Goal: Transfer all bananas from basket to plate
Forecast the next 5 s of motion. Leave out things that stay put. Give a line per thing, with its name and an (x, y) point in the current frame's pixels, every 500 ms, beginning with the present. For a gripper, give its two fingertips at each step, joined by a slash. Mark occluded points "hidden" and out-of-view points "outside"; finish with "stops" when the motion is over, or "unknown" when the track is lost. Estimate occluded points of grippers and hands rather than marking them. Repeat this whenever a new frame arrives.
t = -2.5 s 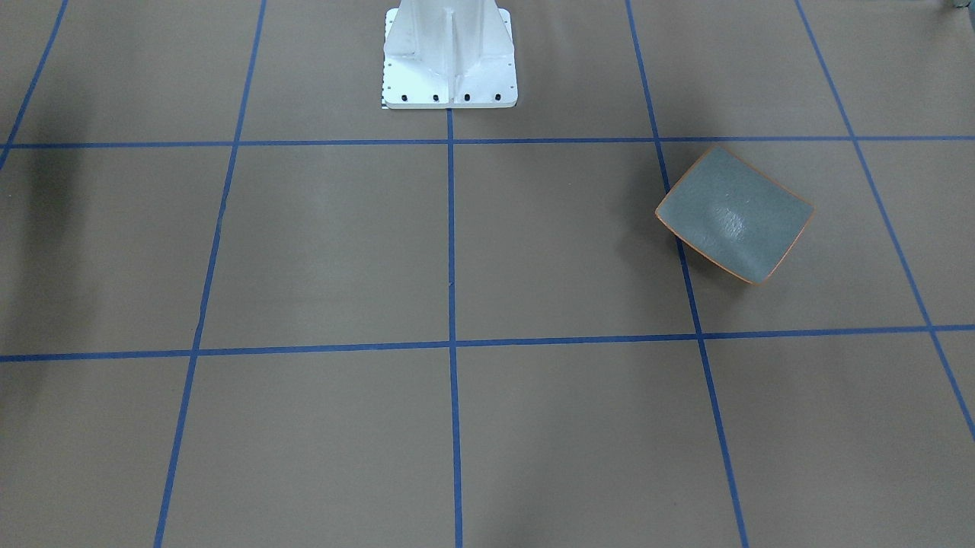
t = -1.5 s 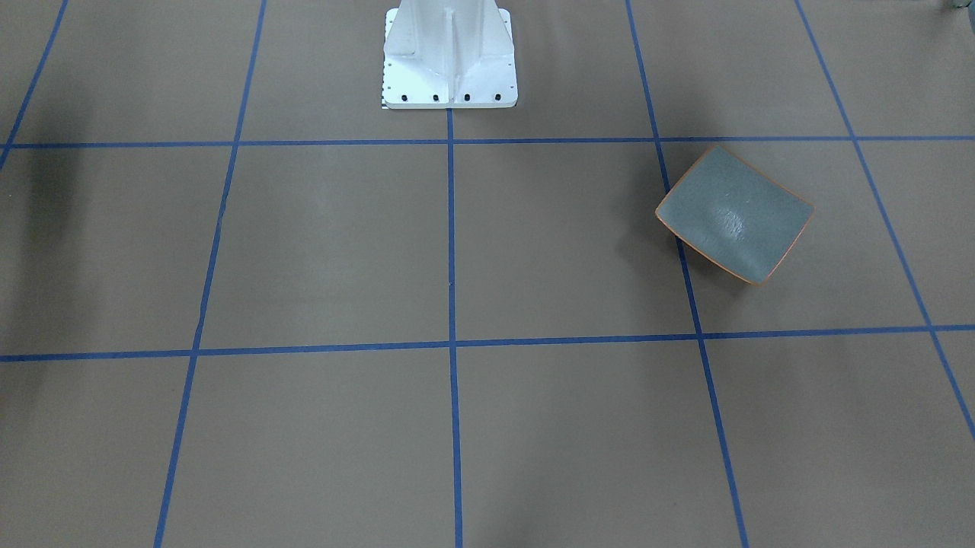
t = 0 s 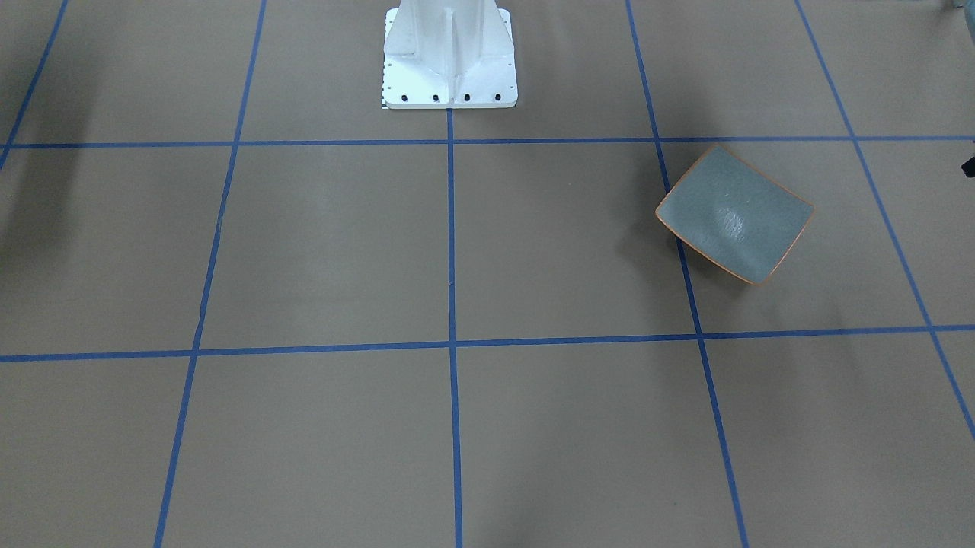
robot's left gripper: outside/(967, 174) outside/(967, 173) outside/(967, 173) outside/(968, 173) outside/(968, 172) outside/(968, 166) outside/(966, 158) outside/(964, 153) outside/(964, 153) outside/(964, 156) outside/(969, 197)

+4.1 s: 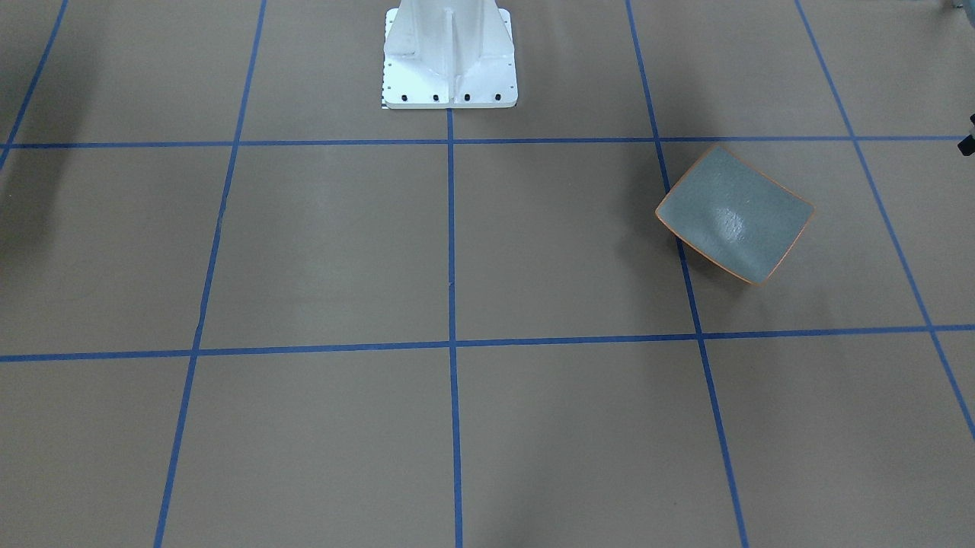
long yellow banana: hidden hidden hidden hidden hidden (362, 243) (394, 221) (406, 215) (417, 210) (429, 207) (440, 205)
robot's left gripper: outside/(964, 153) outside/(966, 162) outside/(962, 211) (867, 261)/(821, 258) (752, 296)/(704, 299) (618, 297)/(569, 300) (494, 250)/(453, 257) (447, 215)/(409, 217) (426, 207)/(393, 207) (413, 209)/(395, 210) (427, 215)/(413, 215)
robot's right gripper: outside outside outside (150, 267)/(128, 271) (311, 217)/(289, 223) (381, 173)/(360, 180) (409, 154)/(389, 163) (423, 148)/(404, 158) (427, 141)/(408, 152) (426, 140)/(406, 152) (410, 127)/(367, 159)

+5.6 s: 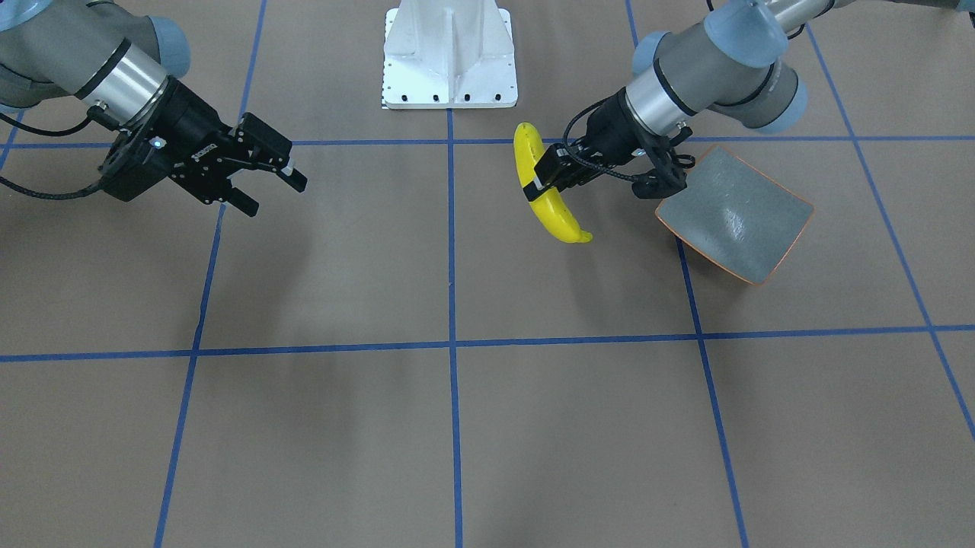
long yellow banana: (544, 187) (607, 176) (660, 169) (694, 168) (727, 168) (741, 179) (752, 193) (745, 202) (737, 211) stops
robot's left gripper: (538, 197)/(523, 197) (606, 170)/(589, 174) (674, 172)/(655, 177) (716, 170)/(696, 175) (726, 168)/(706, 174) (745, 182)/(724, 188) (749, 190)/(729, 197) (750, 205)/(729, 212) (768, 199)/(714, 216) (750, 196)/(694, 210) (742, 197)/(686, 210)
robot's right gripper: (305, 187)/(261, 211) (280, 221)/(236, 238) (274, 234)/(229, 248) (270, 237)/(226, 250) (266, 242)/(221, 254) (264, 243)/(220, 254) (264, 244)/(219, 255) (259, 251)/(214, 260) (239, 256)/(194, 263) (128, 260)/(81, 262) outside

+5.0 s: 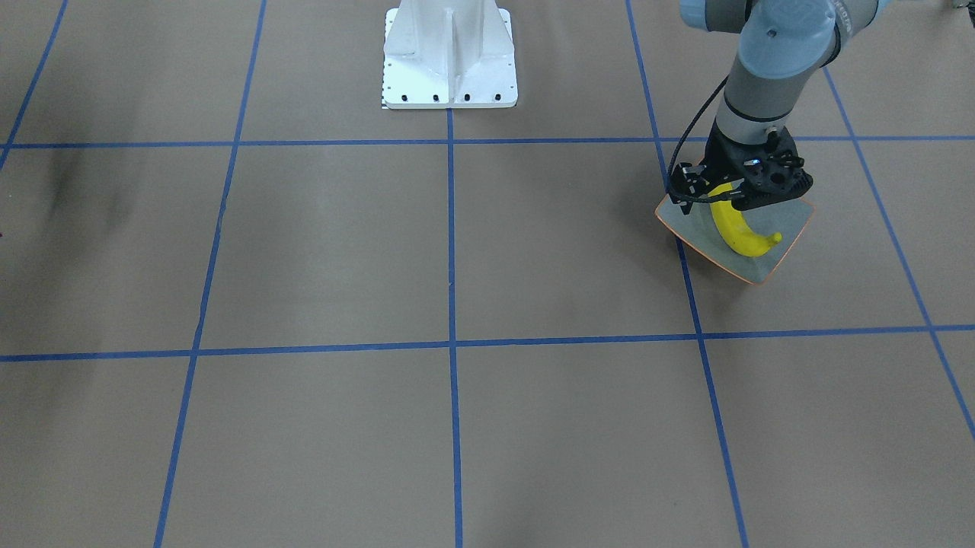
robot's left gripper: (742, 197)/(686, 210) (740, 198)/(684, 212) (739, 199)/(683, 213) (738, 200)/(682, 215) (739, 201)/(683, 217) (739, 202)/(684, 217) (740, 202)/(684, 218) (740, 204)/(684, 220) (725, 207)/(669, 222) (660, 237)/(608, 246) (558, 225)/(508, 225)
robot's right gripper: outside outside outside outside outside outside outside outside outside outside (90, 301)/(66, 309)

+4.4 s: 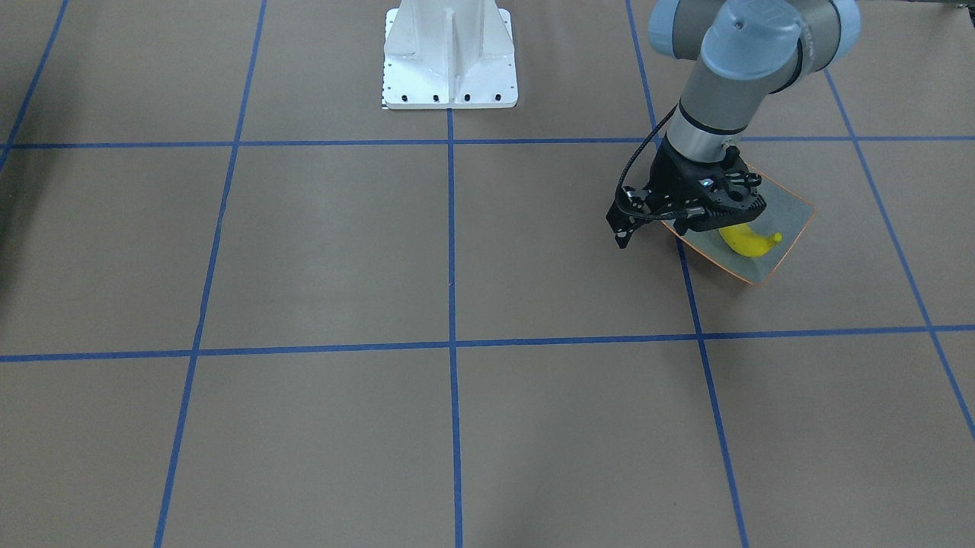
curved yellow banana: hidden hidden (271, 334) (397, 277) (411, 256) (421, 236) (429, 220) (428, 214) (471, 212) (523, 211) (587, 208)
robot's left gripper: (676, 232)/(622, 243) (577, 231)/(527, 233) (499, 201)/(448, 195) (450, 196)/(396, 194) (447, 201)/(393, 201) (451, 214)/(397, 215) (452, 224)/(403, 227) (438, 228)/(411, 230) (438, 229)/(415, 231) (489, 224)/(469, 226) (607, 209)/(586, 213)
robot's right gripper: outside (42, 299)/(17, 307) (281, 279)/(259, 288) (401, 229)/(380, 238) (413, 203)/(392, 213) (423, 186)/(401, 197) (429, 170)/(407, 182) (431, 165)/(409, 177) (435, 157)/(397, 177) (397, 164)/(346, 188) (348, 218)/(295, 232)

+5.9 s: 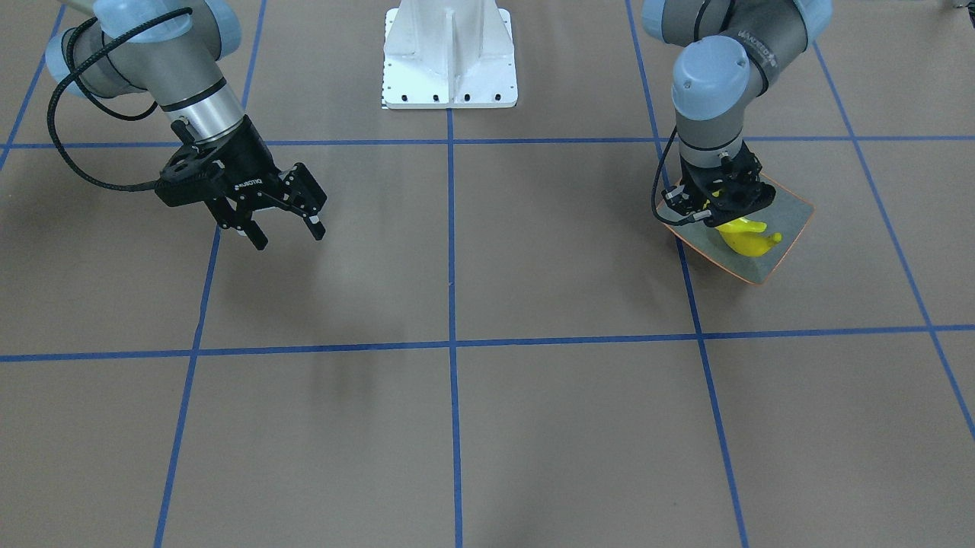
curved yellow banana: (719, 202) (721, 213) (722, 222) stops
robot's left gripper: (721, 207)/(699, 215) (727, 216)/(706, 226) (739, 211)/(694, 230) (741, 212)/(687, 235) (747, 210)/(690, 233) (735, 205)/(676, 225) (715, 205)/(657, 223) (707, 213)/(648, 229) (707, 216)/(649, 233) (698, 220)/(641, 236) (694, 223)/(637, 238)
robot's right gripper: (320, 238)/(267, 247) (320, 238)/(267, 247) (319, 238)/(266, 248) (314, 244)/(260, 252) (295, 256)/(241, 262) (230, 294)/(174, 294) (88, 331)/(24, 327) outside outside outside outside

